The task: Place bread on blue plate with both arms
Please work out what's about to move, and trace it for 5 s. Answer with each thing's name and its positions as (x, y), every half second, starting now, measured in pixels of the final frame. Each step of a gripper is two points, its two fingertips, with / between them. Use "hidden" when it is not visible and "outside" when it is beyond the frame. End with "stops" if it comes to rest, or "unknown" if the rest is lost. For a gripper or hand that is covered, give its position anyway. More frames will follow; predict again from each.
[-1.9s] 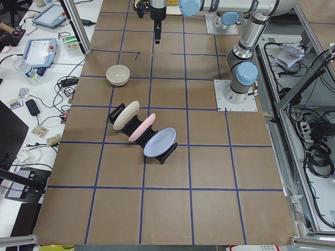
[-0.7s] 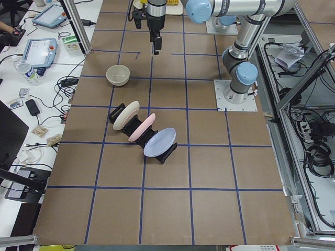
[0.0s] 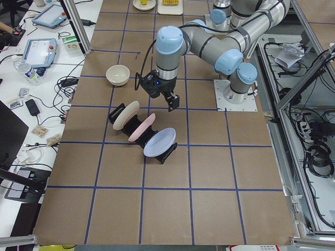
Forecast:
blue plate: (160, 142) (160, 142) (160, 142) (160, 142) (160, 142) (160, 143) (160, 143) (161, 143) (163, 136) (164, 107) (165, 77)
right gripper: (171, 111)/(177, 107) (178, 146)/(181, 141) (177, 151)/(181, 146) (176, 152)/(180, 148) (176, 152)/(180, 149) (176, 151)/(179, 149) (177, 150)/(179, 149) (179, 150)/(181, 149) (180, 145)/(182, 143) (173, 120)/(174, 118) (166, 95)/(167, 92)

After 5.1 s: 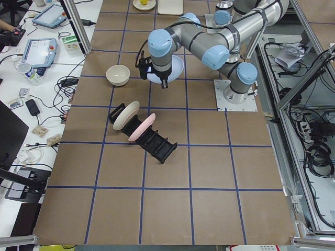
blue plate: (165, 69) (162, 62) (158, 55) (155, 51) stops
yellow ridged bread: hidden hidden hidden hidden hidden hidden hidden (155, 47) (156, 50) (158, 53) (158, 53)
right gripper: (164, 88)/(165, 85) (159, 79)/(159, 76) (153, 69)/(154, 67) (148, 63)/(149, 61) (146, 63)/(148, 60) (144, 62)/(147, 57) (148, 53)/(150, 49) (154, 41)/(154, 39) stops
left gripper: outside outside outside outside outside (148, 22)/(147, 20) (150, 31)/(148, 28) (152, 43)/(150, 40) (154, 50)/(152, 46) (154, 49)/(152, 46) (152, 41)/(150, 38)

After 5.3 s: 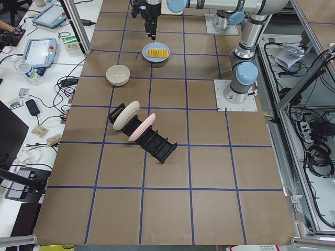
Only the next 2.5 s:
left gripper: (150, 37)/(149, 33) (153, 28)/(151, 25) outside outside outside outside

